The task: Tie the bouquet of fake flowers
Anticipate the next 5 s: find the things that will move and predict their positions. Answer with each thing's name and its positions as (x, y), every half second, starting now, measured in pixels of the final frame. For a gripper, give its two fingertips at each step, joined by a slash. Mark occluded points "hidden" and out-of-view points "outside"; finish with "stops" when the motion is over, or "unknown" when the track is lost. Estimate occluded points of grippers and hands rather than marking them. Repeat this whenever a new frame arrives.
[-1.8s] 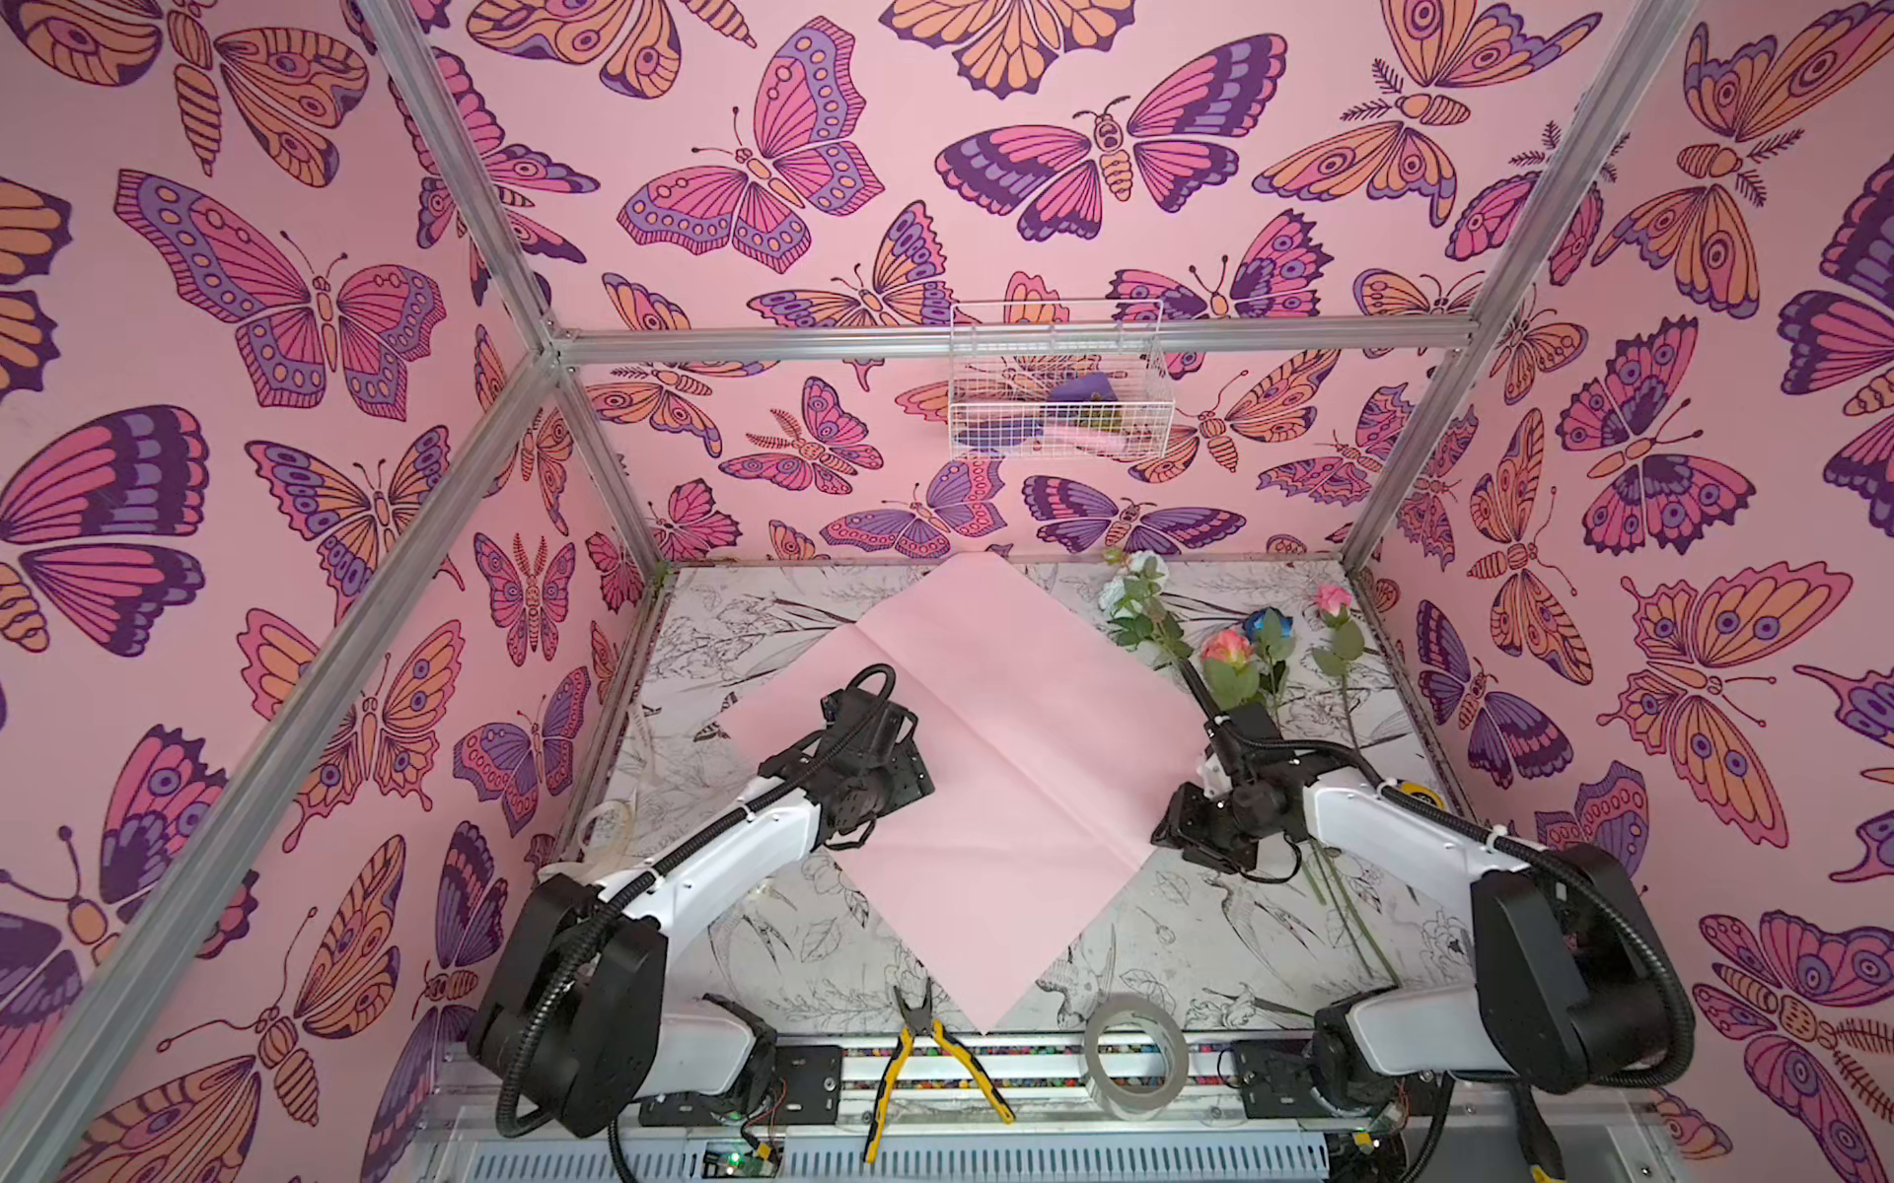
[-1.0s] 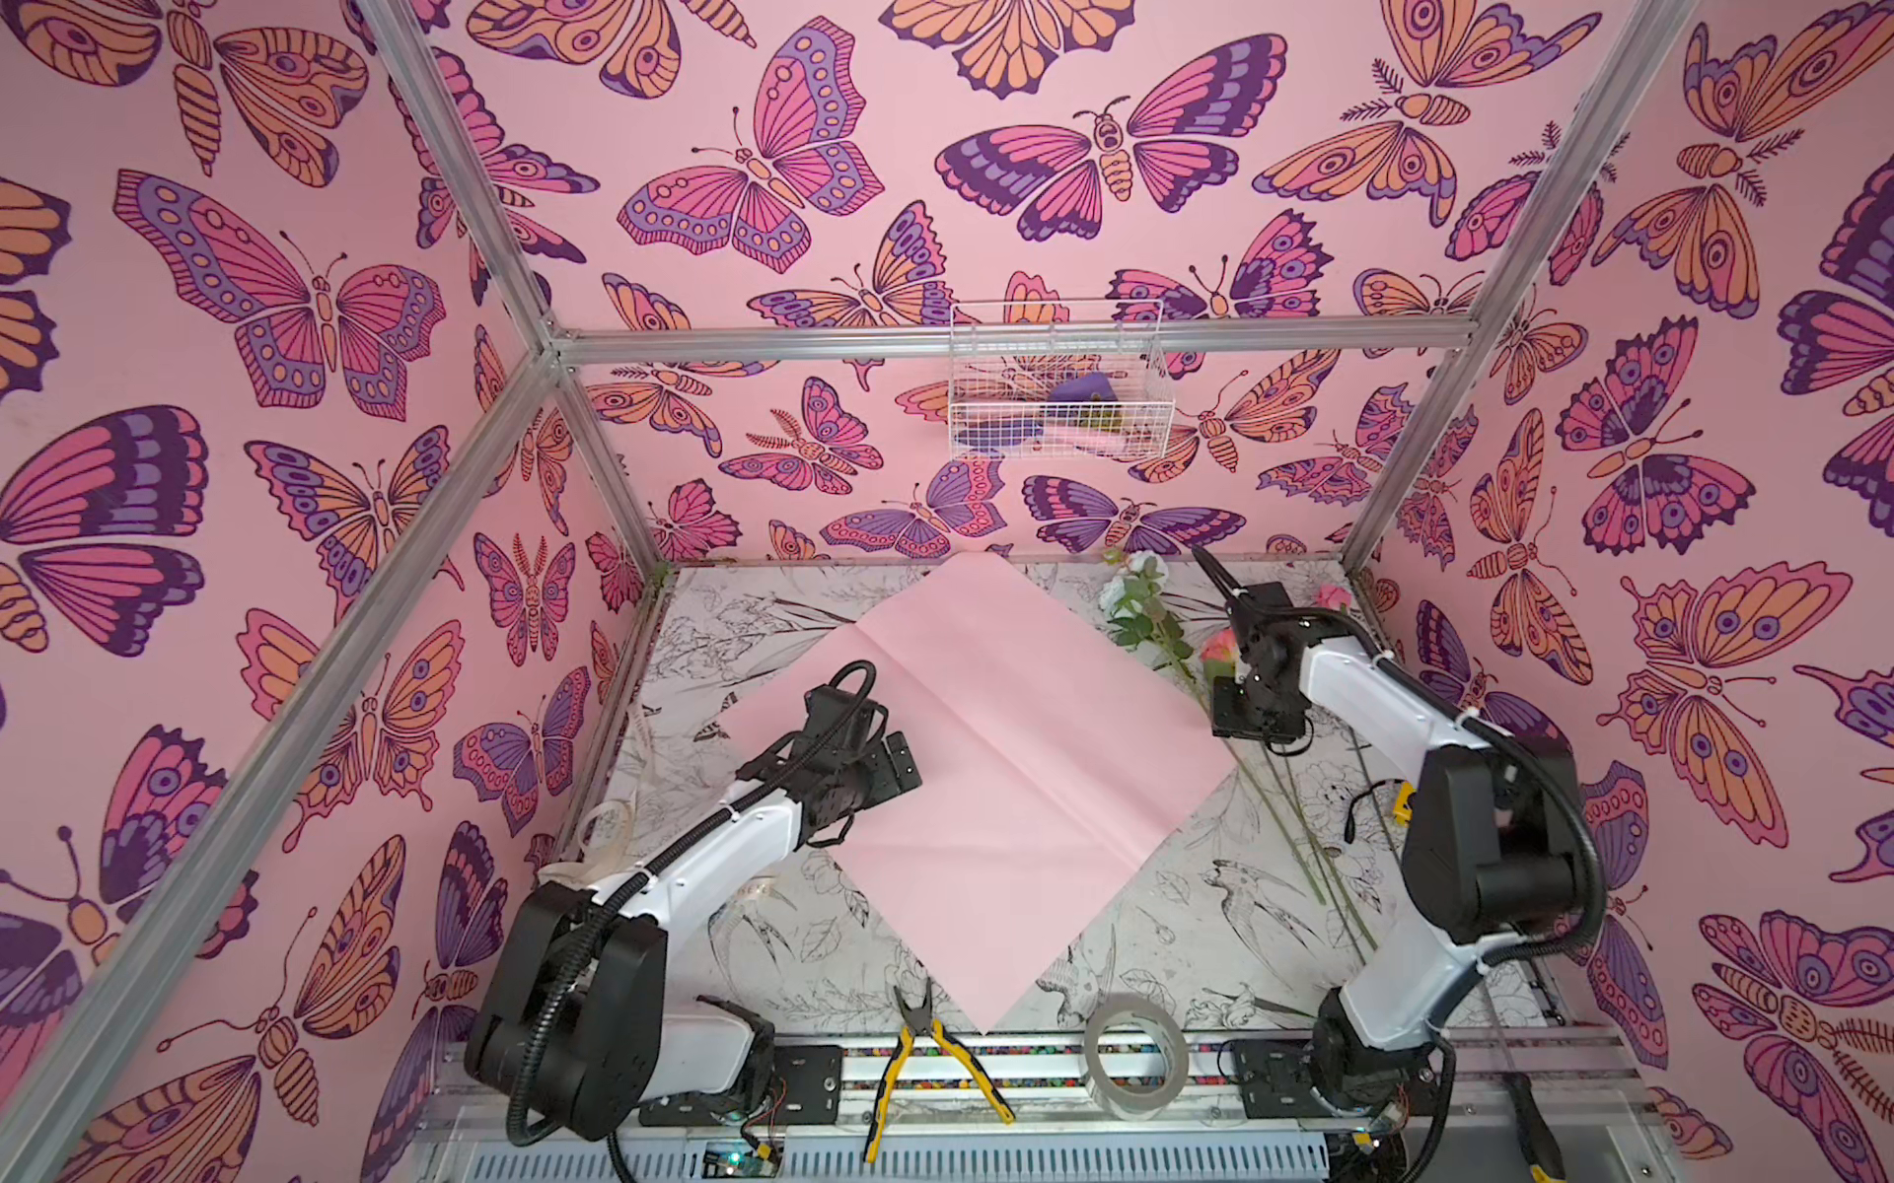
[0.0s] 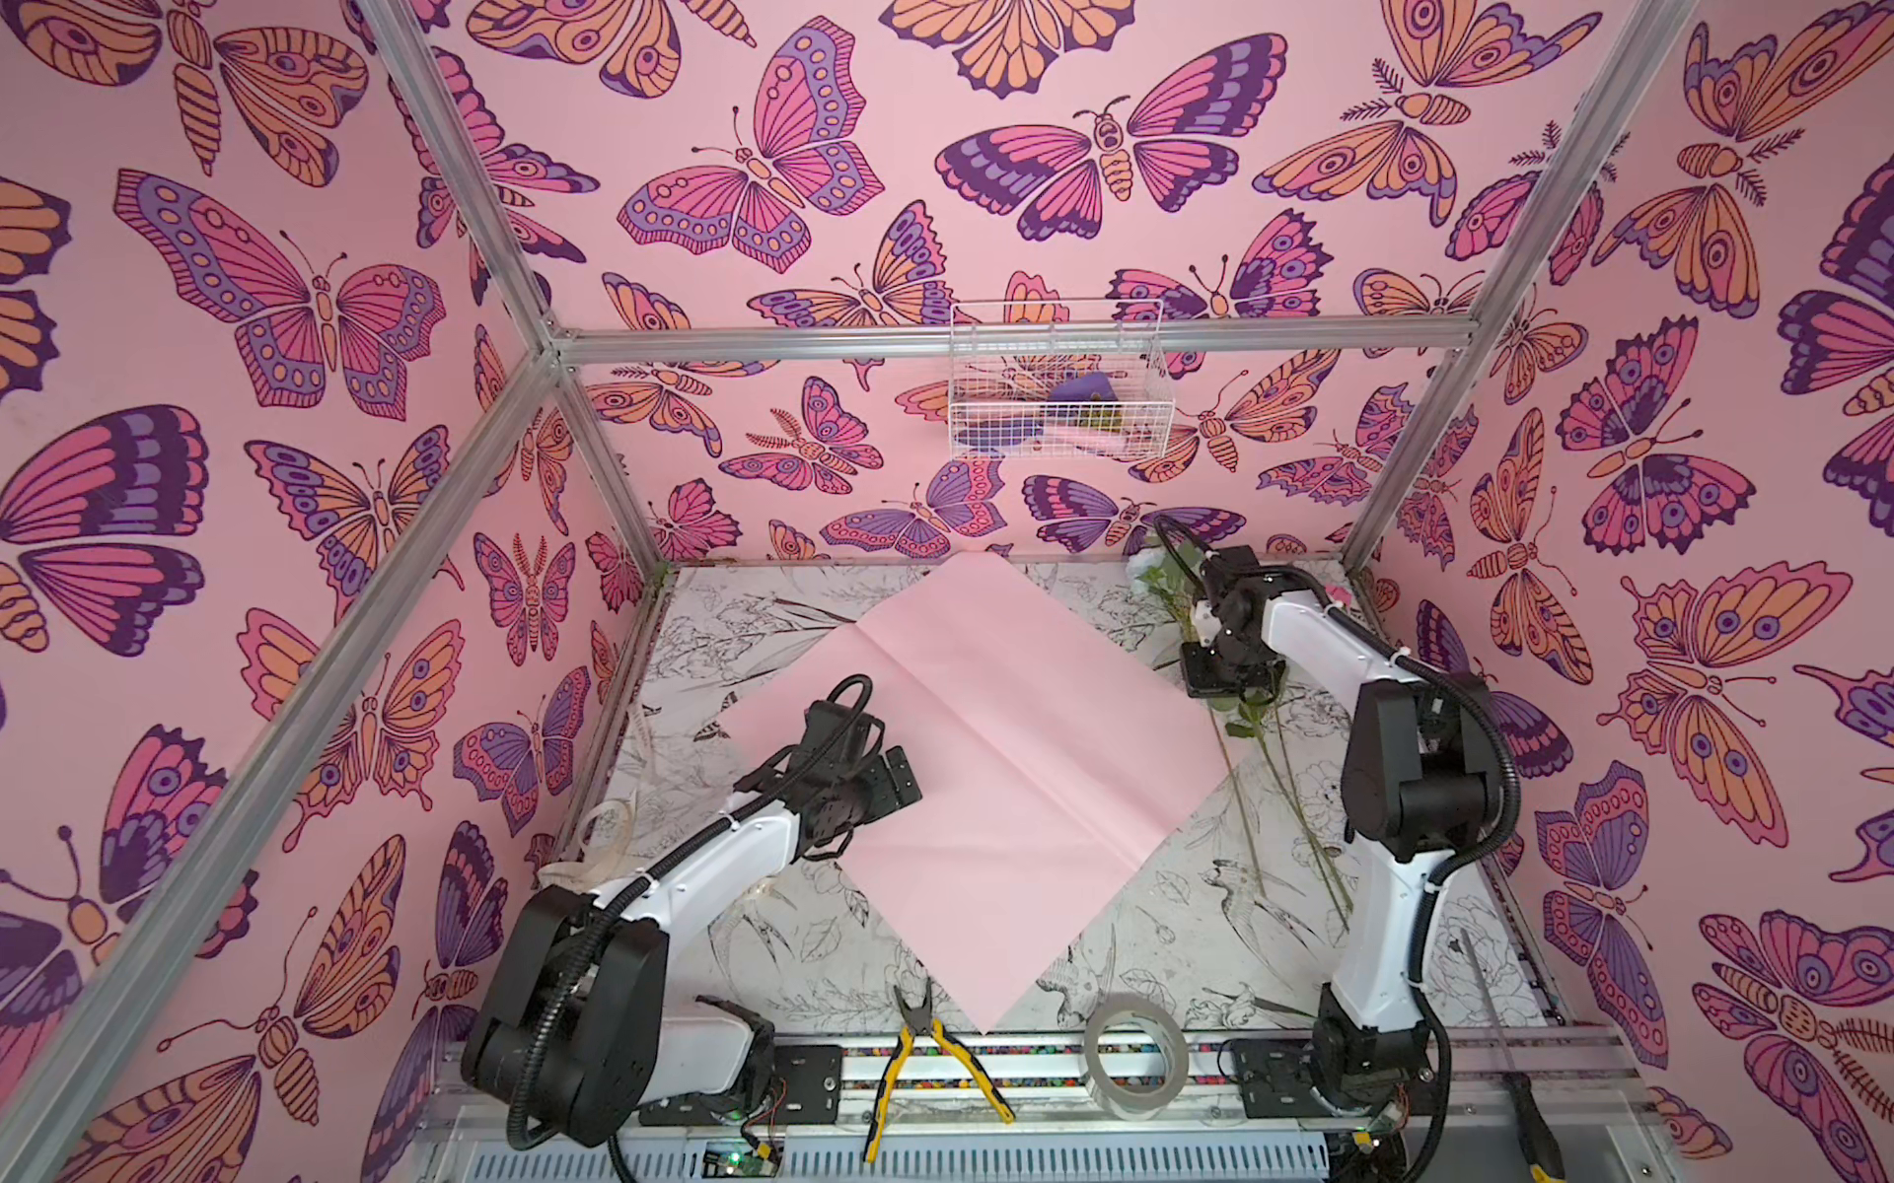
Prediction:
white fake flower: (1204, 698) (1119, 651) (994, 660) (973, 655) (961, 668) stops
robot's left gripper: (847, 809)/(912, 778) (837, 801)/(899, 765) (807, 832)/(865, 789) (805, 852)/(858, 811) (806, 861)/(857, 820) (807, 867)/(858, 824) (807, 864)/(856, 822) (822, 907)/(863, 863) (851, 880)/(884, 834) (875, 862)/(903, 818) (876, 864)/(904, 820)
robot's right gripper: (1201, 687)/(1203, 687) (1119, 663)/(1120, 663) (992, 656)/(994, 656) (960, 647)/(961, 647) (954, 662)/(961, 664) (962, 662)/(974, 665) (1167, 677)/(1179, 681) (1232, 774)/(1247, 777) (1135, 808)/(1148, 809) (1121, 851)/(1147, 857) (1153, 857)/(1186, 872)

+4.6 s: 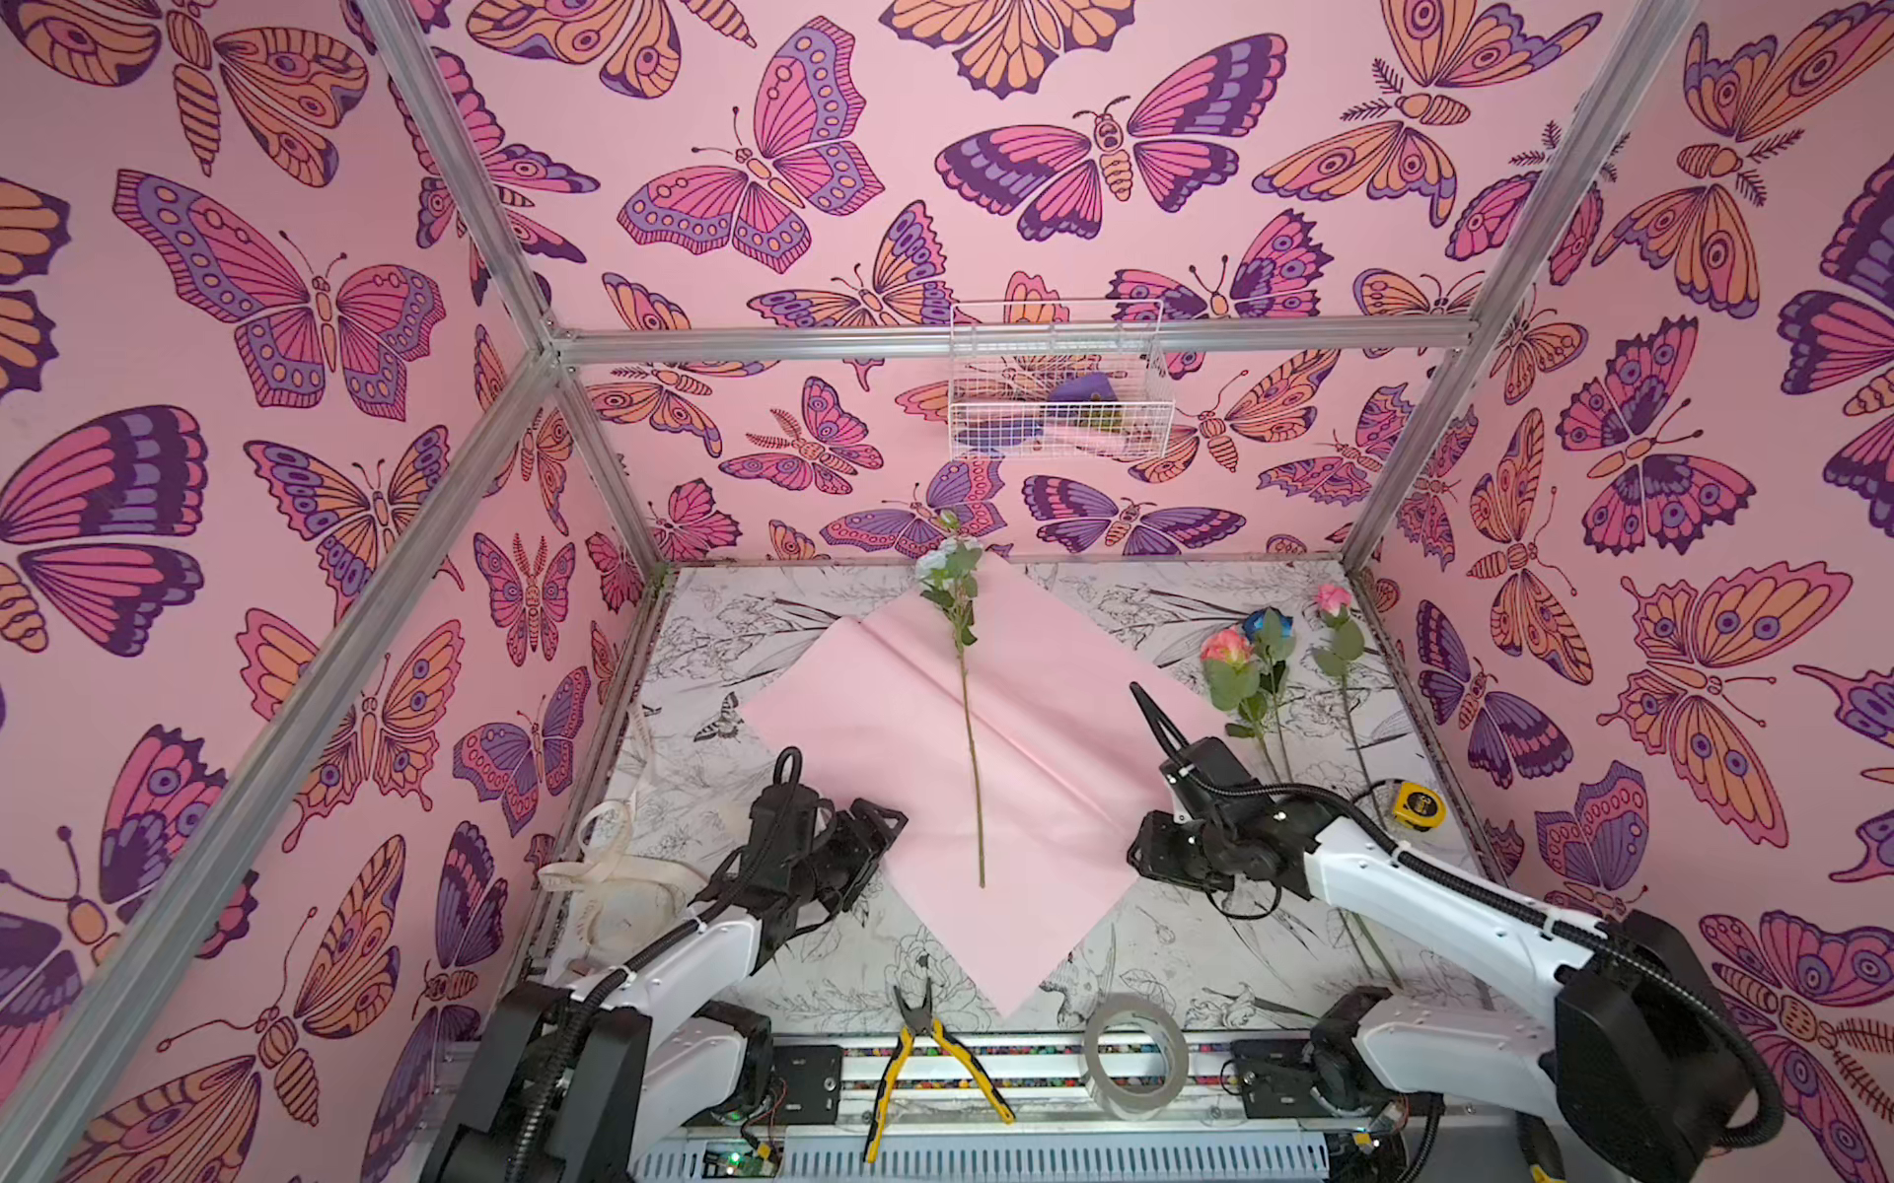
pink wrapping paper: (994, 766) (993, 766) (992, 766) (991, 766) (987, 766) (984, 764) (976, 752) stops
robot's left gripper: (875, 863)/(903, 819) (876, 864)/(904, 820) (878, 866)/(906, 822) (878, 874)/(906, 829) (873, 878)/(903, 831) (865, 913)/(904, 859) (894, 942)/(943, 895) (932, 919)/(971, 898) (962, 889)/(1002, 920) (959, 908)/(993, 947) (987, 913)/(987, 914)
robot's right gripper: (1129, 853)/(1158, 861) (1155, 850)/(1188, 867) (1121, 826)/(1143, 840) (1117, 842)/(1127, 850) (1103, 850)/(1107, 854) (1104, 823)/(1104, 823) (1102, 812)/(1102, 812) (1086, 792)/(1086, 792) (1086, 794)/(1086, 795) (1086, 796)/(1086, 796) (1099, 818)/(1103, 829)

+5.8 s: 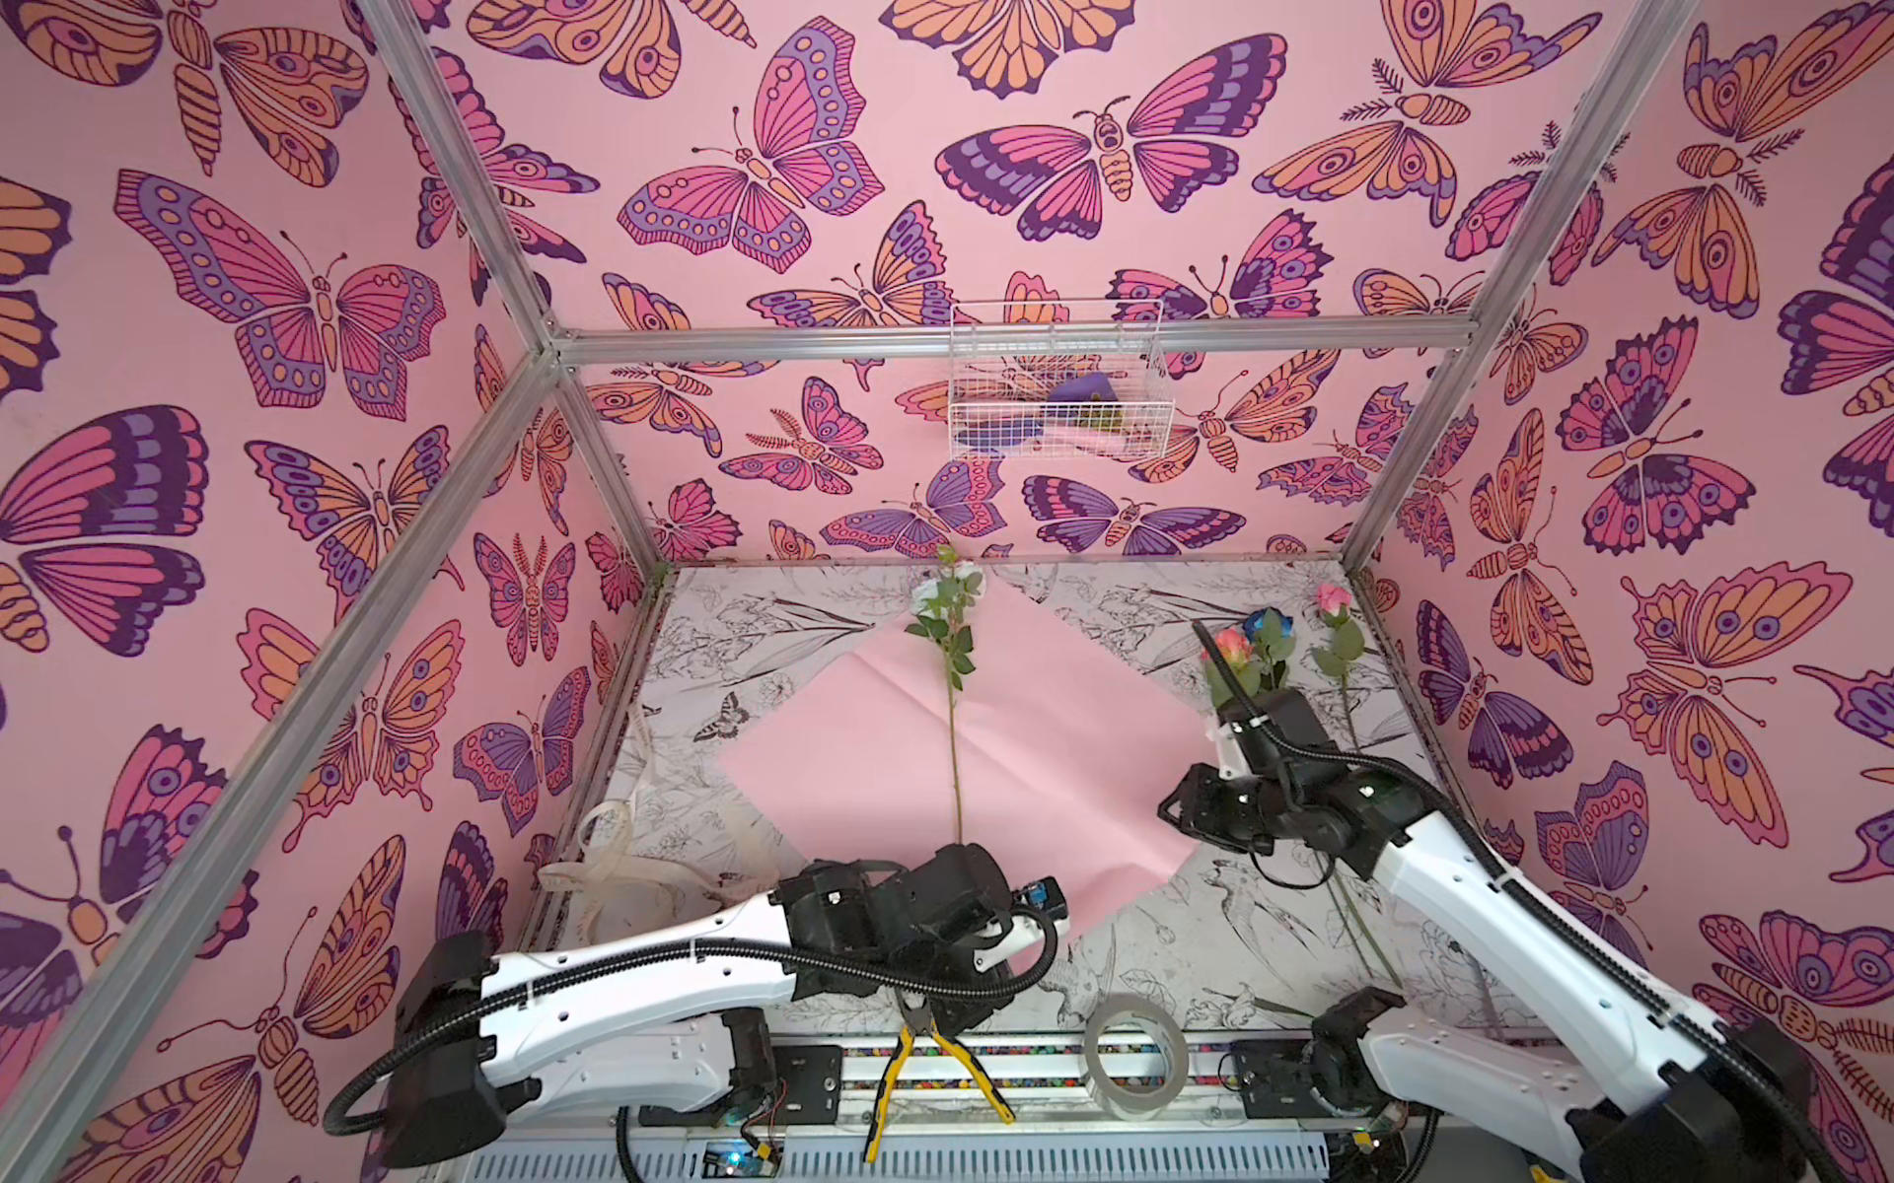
pink wrapping paper: (980, 772) (983, 781) (983, 781) (984, 781) (988, 781) (991, 786) (995, 799) stops
coral fake rose: (1281, 778) (1281, 778) (1281, 778) (1281, 778) (1281, 778) (1281, 778) (1281, 778) (1281, 778) (1281, 778) (1280, 772) (1255, 744)
blue fake rose: (1302, 775) (1302, 775) (1302, 775) (1302, 775) (1302, 775) (1302, 775) (1302, 775) (1302, 775) (1302, 775) (1310, 771) (1346, 757)
robot's left gripper: (1011, 985)/(1011, 987) (1005, 998)/(1005, 1000) (1007, 1000)/(1008, 1001) (1008, 1003)/(1009, 1005) (1009, 1010)/(1009, 1011) (1009, 1011)/(1009, 1013) (985, 945)/(1021, 1019) (879, 875)/(948, 874) (825, 927)/(881, 892) stops
robot's right gripper: (1159, 807)/(1178, 815) (988, 788)/(1015, 785) (943, 798)/(963, 793) (974, 776)/(976, 776) (976, 751)/(978, 751) (964, 737)/(982, 738) (1014, 710)/(1041, 712) (1229, 718)/(1262, 727) (1274, 756)/(1303, 766) (1257, 756)/(1276, 761) (1260, 703)/(1261, 704)

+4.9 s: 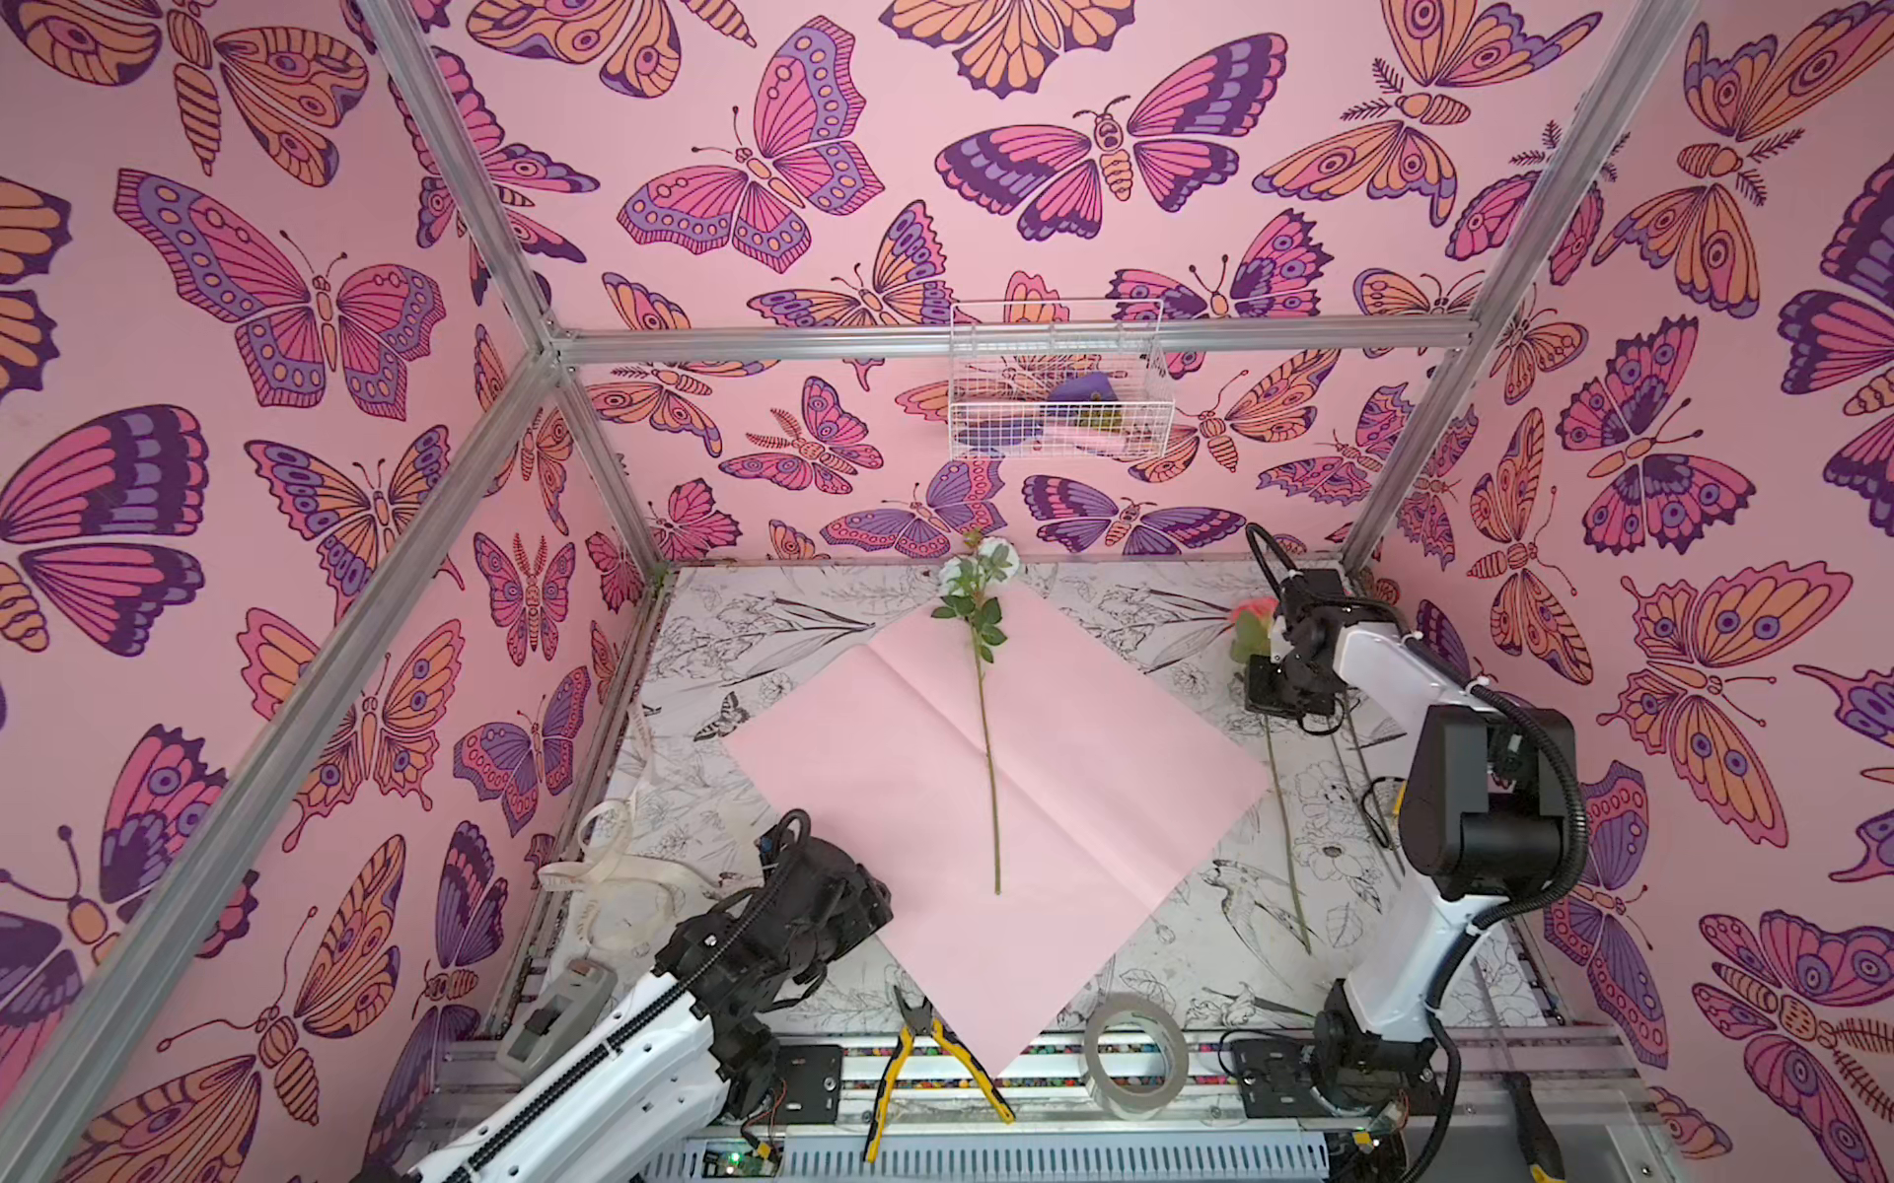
coral fake rose: (1273, 751) (1187, 713) (1061, 698) (1012, 683) (1027, 701) stops
blue fake rose: (1344, 757) (1355, 757) (1355, 757) (1355, 757) (1355, 757) (1355, 757) (1355, 757) (1355, 757) (1338, 757) (1293, 754) (1154, 676)
robot's right gripper: (1263, 704)/(1265, 704) (1186, 668)/(1187, 669) (1035, 638)/(1036, 639) (1000, 639)/(1006, 642) (1017, 649)/(1036, 657) (1182, 637)/(1206, 646) (1341, 719)/(1367, 732) (1327, 715)/(1350, 724) (1313, 720)/(1319, 723) (1282, 709)/(1283, 709) (1147, 628)/(1148, 628)

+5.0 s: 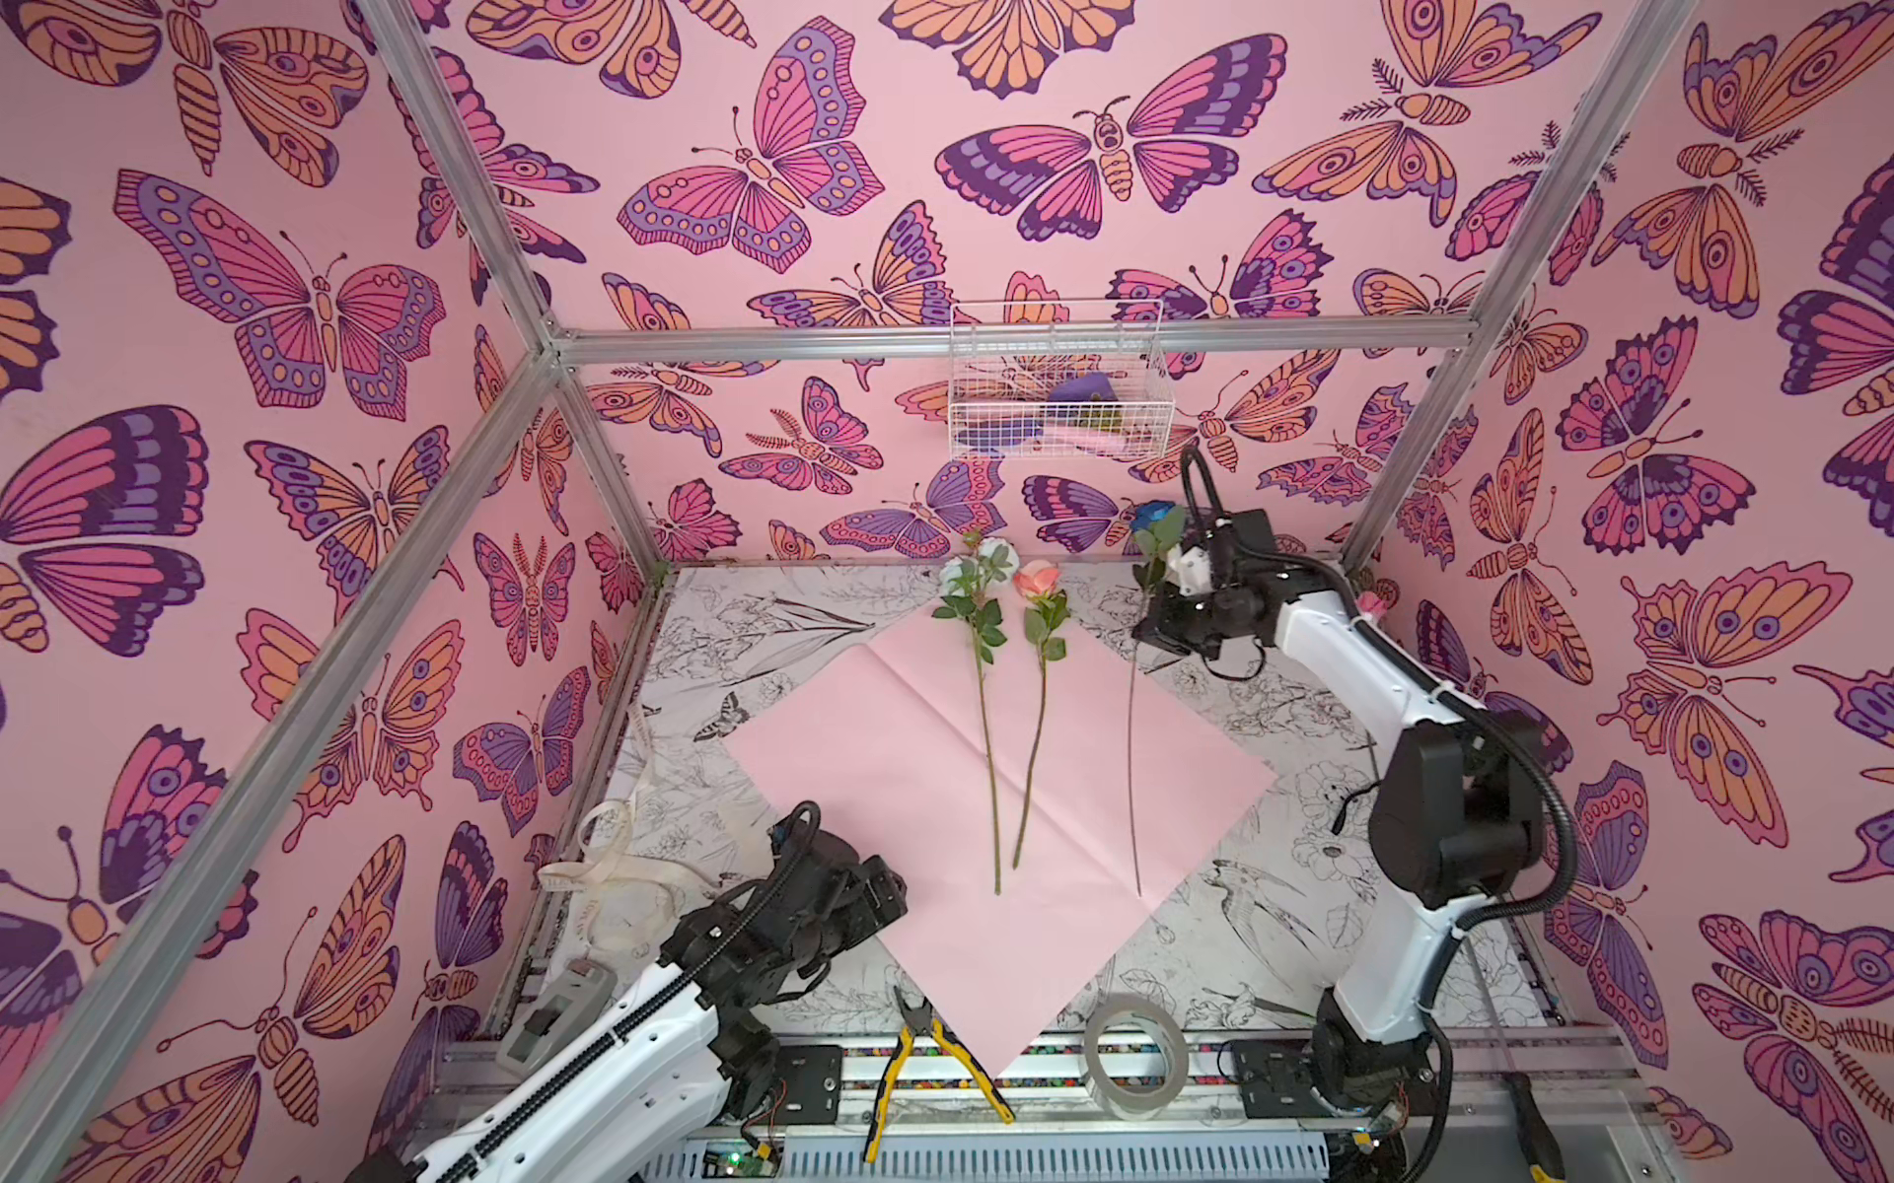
blue fake rose: (1145, 671) (1015, 650) (1002, 676) stops
pink fake rose: (1373, 728) (1373, 728) (1373, 728) (1373, 728) (1373, 728) (1373, 728) (1370, 726) (1338, 708) (1251, 687) (1133, 682) (1023, 677)
robot's right gripper: (1133, 627)/(1134, 627) (993, 615)/(994, 615) (992, 624)/(1001, 628) (1065, 627)/(1079, 631) (1327, 665)/(1349, 673) (1353, 663)/(1399, 680) (1352, 651)/(1389, 667) (1345, 668)/(1346, 668) (1279, 604)/(1279, 605) (1108, 620)/(1109, 620) (1006, 616)/(1007, 617)

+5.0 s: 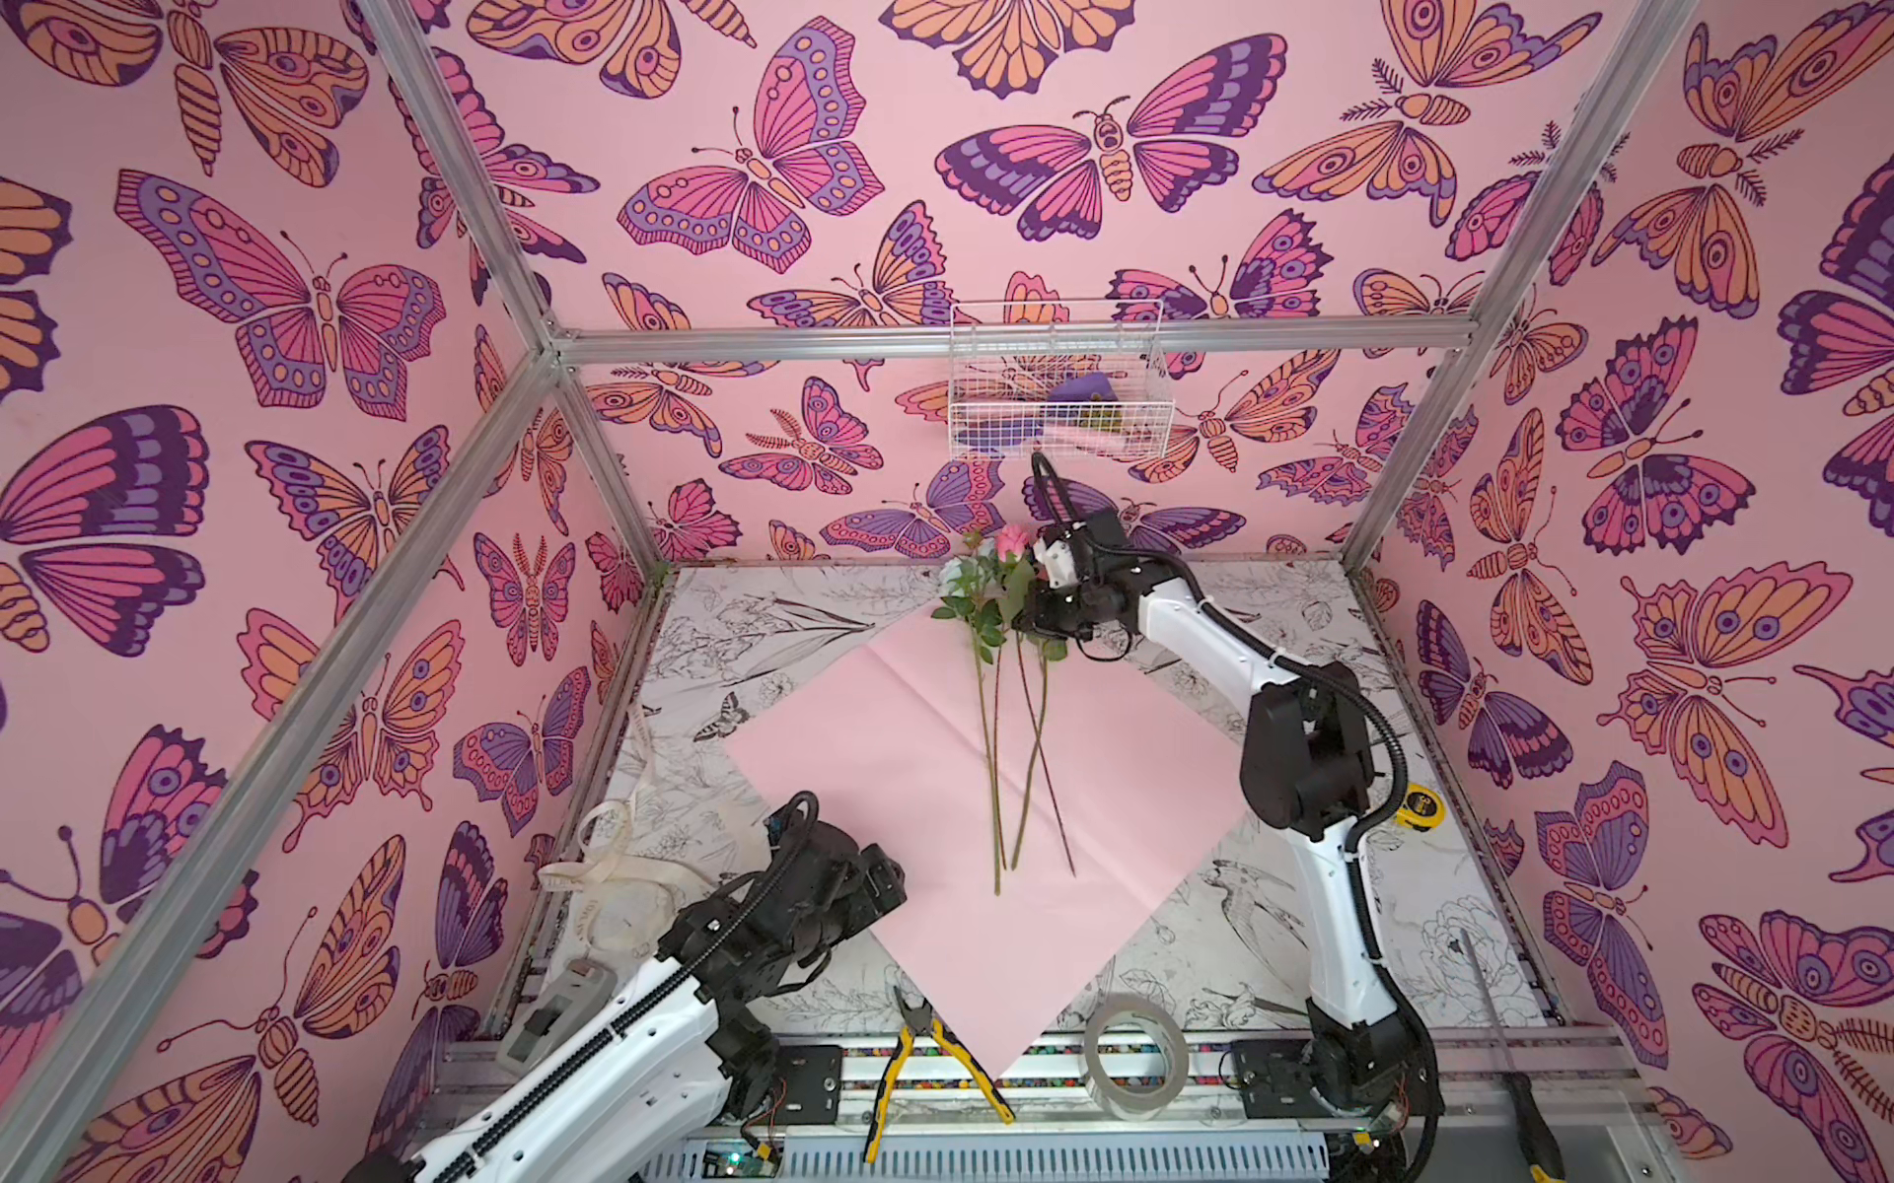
pink wrapping paper: (997, 807) (997, 807) (997, 807) (997, 807) (998, 799) (1000, 779) (1000, 772) (1000, 772) (1000, 762) stops
robot's left gripper: (835, 913)/(898, 870) (843, 922)/(906, 880) (849, 952)/(911, 907) (855, 958)/(912, 913) (889, 944)/(939, 902) (920, 910)/(963, 878) (929, 893)/(969, 859) (930, 887)/(969, 853) (879, 872)/(927, 842) (857, 825)/(914, 820) (882, 810)/(939, 816)
robot's right gripper: (1009, 615)/(1010, 615) (985, 616)/(986, 616) (976, 610)/(992, 614) (982, 645)/(1036, 653) (1037, 714)/(1106, 708) (1099, 817)/(1162, 805) (1050, 919)/(1097, 875) (1045, 906)/(1054, 896) (1011, 827)/(1011, 827) (1015, 795)/(1015, 795) (1009, 795)/(1009, 795)

